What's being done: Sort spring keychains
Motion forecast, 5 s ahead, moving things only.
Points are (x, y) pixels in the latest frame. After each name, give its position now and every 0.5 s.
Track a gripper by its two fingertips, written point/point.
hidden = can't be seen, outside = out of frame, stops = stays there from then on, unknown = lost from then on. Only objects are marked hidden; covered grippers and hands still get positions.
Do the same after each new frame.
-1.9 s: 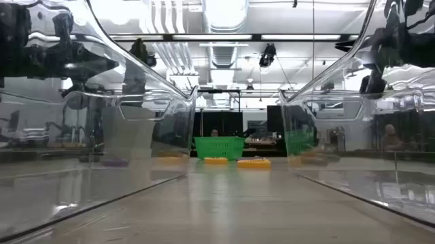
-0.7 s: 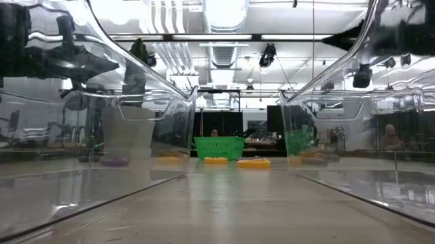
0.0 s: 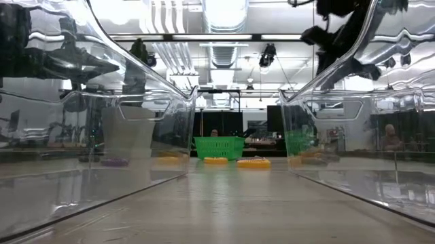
black spring keychain: (327, 158) (327, 158) (327, 158) (327, 158) (327, 158) (327, 157) (298, 129) (270, 101) (236, 108) (230, 136) hidden
robot's right gripper: (313, 89)/(319, 92) (324, 122)/(336, 123) (334, 145)/(344, 144) (333, 157)/(341, 156) (330, 161)/(337, 160) (330, 157)/(330, 157) (311, 132)/(312, 132) (270, 96)/(270, 96) (239, 106)/(239, 106) (224, 133)/(225, 133) (225, 135)/(226, 135)

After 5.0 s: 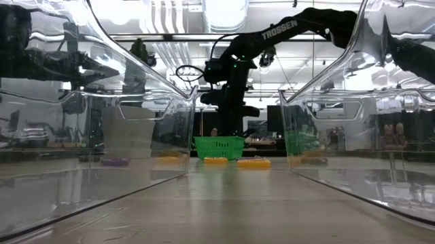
robot's right gripper: (225, 135)/(226, 135) (220, 133)/(226, 135) (231, 115)/(235, 118) (249, 90)/(249, 90) (301, 98)/(301, 98) (317, 129)/(325, 133) (317, 153)/(328, 155) (311, 157)/(322, 159) (317, 163)/(325, 164) (310, 158)/(310, 158) (296, 138)/(296, 138)

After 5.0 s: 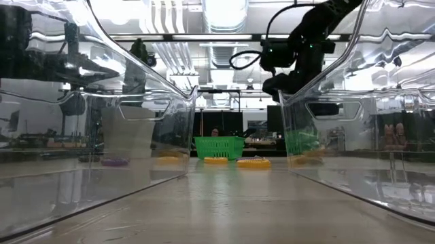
black spring keychain: (314, 161) (314, 161) (314, 161) (314, 161) (314, 161) (296, 145) (242, 117) (227, 135) hidden hidden hidden
robot's left gripper: (119, 82)/(119, 82) (119, 82)/(119, 82) (119, 82)/(119, 82) (119, 82)/(119, 82) (119, 82)/(119, 82) (119, 82)/(119, 82) (119, 83)/(119, 83) (119, 84)/(119, 84) (119, 84)/(119, 84) (119, 73)/(119, 73) (109, 68)/(109, 68)
robot's right gripper: (296, 138)/(296, 138) (305, 149)/(315, 151) (307, 154)/(315, 155) (311, 161)/(319, 162) (319, 165)/(320, 165) (290, 143)/(290, 143) (238, 112)/(238, 112) (225, 136)/(225, 136) (223, 141)/(226, 141) (216, 128)/(228, 133) (209, 94)/(220, 102)

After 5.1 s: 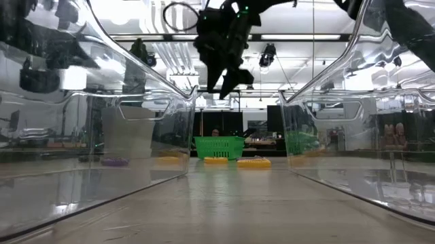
black spring keychain: (109, 158) (109, 158) (109, 158) (109, 158) (109, 158) (109, 158) (109, 158) (109, 158) (109, 154) (138, 113) (190, 99)
robot's left gripper: (100, 75)/(100, 75) (97, 100)/(97, 100) (94, 121)/(96, 119) (90, 132)/(95, 129) (84, 151)/(88, 150) (90, 151)/(94, 151) (88, 157)/(92, 157) (85, 164)/(87, 164) (107, 142)/(107, 142) (142, 103)/(143, 103) (191, 88)/(191, 88)
robot's right gripper: (209, 89)/(220, 97) (215, 74)/(224, 84) (218, 69)/(227, 79) (222, 67)/(231, 76) (228, 66)/(237, 76) (228, 64)/(238, 74) (228, 64)/(237, 74) (228, 64)/(237, 74) (231, 52)/(241, 63) (246, 31)/(255, 41) (254, 31)/(264, 39)

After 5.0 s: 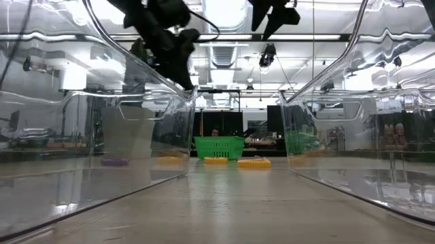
black spring keychain: (190, 99) (217, 129) (220, 138) hidden hidden hidden hidden hidden hidden hidden hidden
yellow spring keychain: (254, 163) (254, 163) (254, 163) (254, 163) (254, 163) (254, 163) (254, 163) (254, 163) (254, 163) (253, 158) (252, 145)
robot's left gripper: (191, 88)/(191, 88) (218, 115)/(218, 115) (219, 131)/(222, 130) (223, 112)/(229, 109) (215, 72)/(217, 69) (180, 64)/(180, 64) (166, 56)/(166, 56) (165, 49)/(165, 49) stops
robot's right gripper: (254, 31)/(264, 39) (259, 31)/(269, 38) (260, 30)/(269, 38) (263, 31)/(271, 38) (276, 48)/(278, 49) (271, 66)/(271, 66) (261, 98)/(268, 104) (250, 128)/(261, 136) (250, 152)/(262, 158) (256, 158)/(264, 161) (259, 164)/(264, 166)

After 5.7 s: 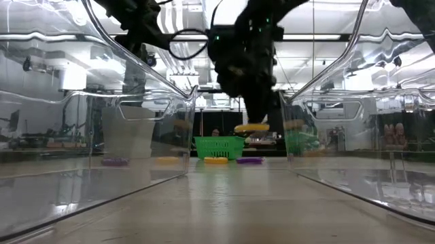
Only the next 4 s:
yellow spring keychain: (251, 127) (286, 71) (361, 72) (401, 118) (403, 144) (404, 171) stops
robot's left gripper: (168, 47)/(168, 47) (168, 47)/(168, 47) (168, 49)/(168, 49) (167, 51)/(167, 51) (167, 50)/(167, 50) (161, 61)/(161, 60) (161, 110)/(164, 107) (161, 145)/(162, 144) (168, 150)/(169, 150)
robot's right gripper: (255, 126)/(255, 126) (274, 68)/(274, 68) (360, 72)/(360, 72) (402, 117)/(402, 117) (403, 73)/(413, 92) (276, 49)/(289, 64) (275, 42)/(288, 56) (281, 33)/(293, 48) (281, 34)/(292, 47)

